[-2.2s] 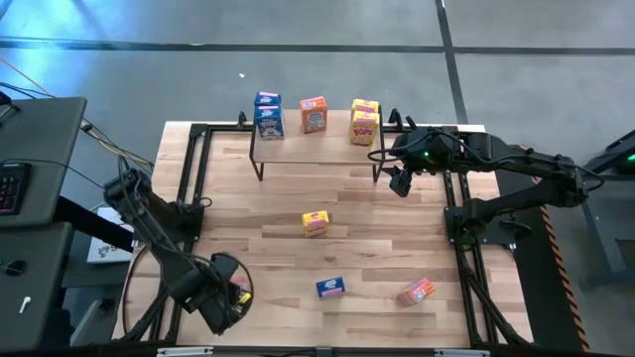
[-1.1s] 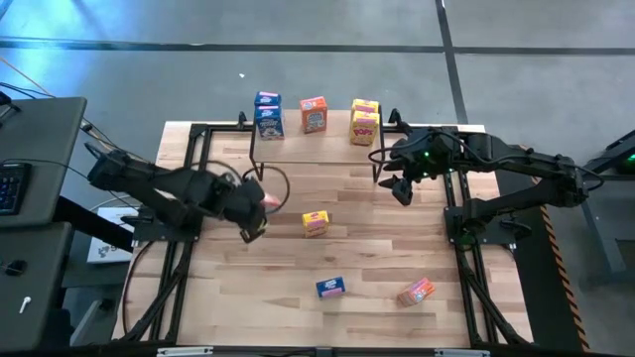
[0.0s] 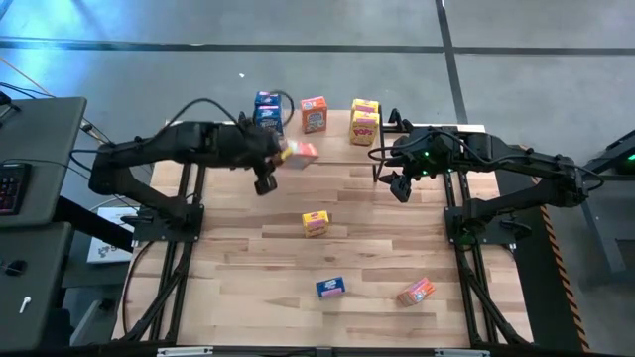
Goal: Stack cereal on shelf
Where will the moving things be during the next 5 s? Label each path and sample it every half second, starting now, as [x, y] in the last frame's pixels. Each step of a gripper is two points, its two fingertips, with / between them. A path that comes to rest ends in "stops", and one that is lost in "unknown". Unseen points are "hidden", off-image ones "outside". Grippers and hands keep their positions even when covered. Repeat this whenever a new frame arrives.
orange cereal box: [299, 156] [314, 118] [319, 118] [317, 120] stops
robot's left gripper: [279, 152]/[282, 161] [290, 113]/[292, 123] [299, 113]/[301, 123] [304, 118]/[305, 127] [301, 117]/[302, 126] [302, 122]/[302, 130] stops

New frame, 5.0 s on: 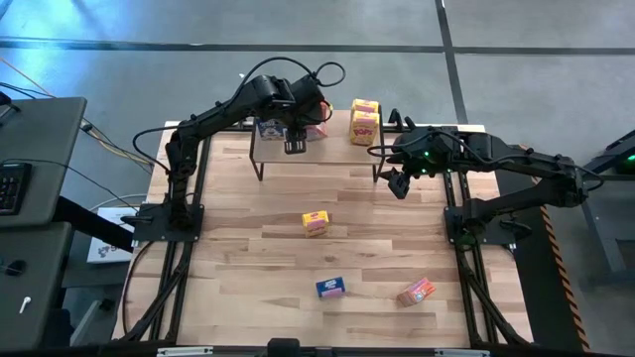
robot's left gripper: [302, 121]/[302, 133] [302, 120]/[303, 133] [299, 116]/[300, 132] [295, 110]/[299, 127] [304, 125]/[309, 142] [312, 140]/[321, 155] [323, 145]/[334, 157] [335, 144]/[345, 155] [338, 135]/[345, 143] [334, 128]/[342, 135] [329, 130]/[338, 136]

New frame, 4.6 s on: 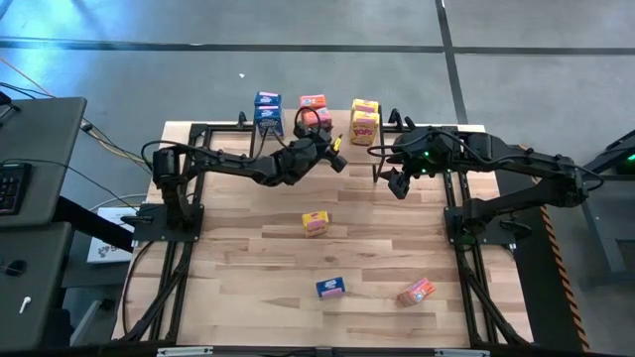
robot's left gripper: [334, 127]/[341, 134] [328, 130]/[336, 136] [320, 133]/[330, 138] [313, 135]/[323, 140] [311, 133]/[320, 138] [303, 137]/[312, 144] [279, 144]/[287, 152] [263, 156]/[271, 166] [257, 166]/[264, 176] stops

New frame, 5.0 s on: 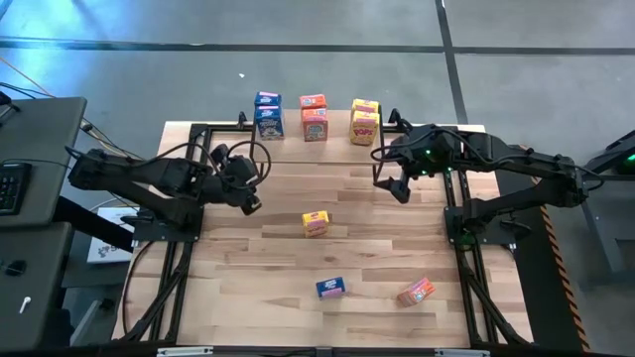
robot's right gripper: [374, 184]/[381, 161] [363, 176]/[369, 153] [350, 186]/[346, 158] [334, 210]/[328, 182] [326, 236]/[318, 208] [320, 235]/[315, 209] [318, 230]/[315, 204] [320, 229]/[317, 208] [320, 227]/[318, 211] stops

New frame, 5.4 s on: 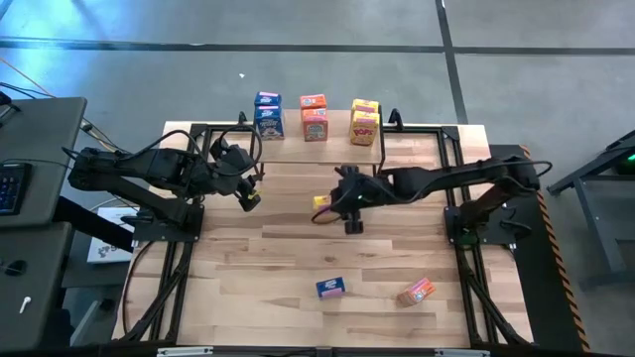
yellow cereal box: [326, 207] [346, 169] [360, 151] [363, 147] [362, 146] [361, 144] [361, 142] stops
robot's right gripper: [331, 209]/[330, 196] [352, 172]/[354, 159] [368, 150]/[371, 136] [369, 147]/[370, 134] [368, 144]/[369, 131] [366, 144]/[367, 132] [366, 144]/[367, 132] [369, 142]/[371, 130] [368, 144]/[370, 129] [368, 142]/[372, 122] [375, 134]/[380, 114]

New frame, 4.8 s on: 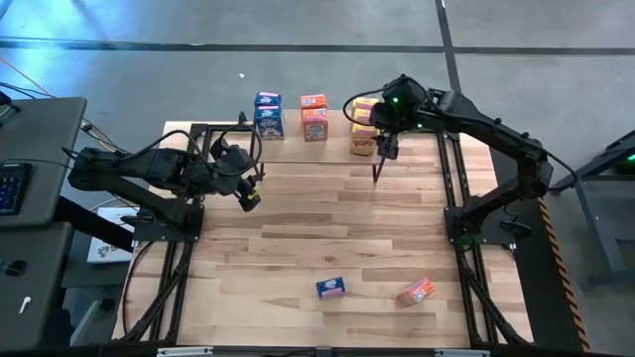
robot's left gripper: [258, 163]/[264, 173] [259, 165]/[265, 175] [265, 182]/[267, 194] [276, 182]/[278, 194] [291, 182]/[292, 195] [297, 173]/[299, 187] stops
robot's right gripper: [371, 138]/[375, 118] [382, 133]/[387, 112] [399, 131]/[407, 110] [420, 138]/[429, 118] [425, 142]/[434, 122] [435, 150]/[443, 131] [433, 167]/[441, 150] [426, 173]/[432, 156] [409, 179]/[412, 164] [398, 199]/[399, 184] [397, 204]/[400, 188]

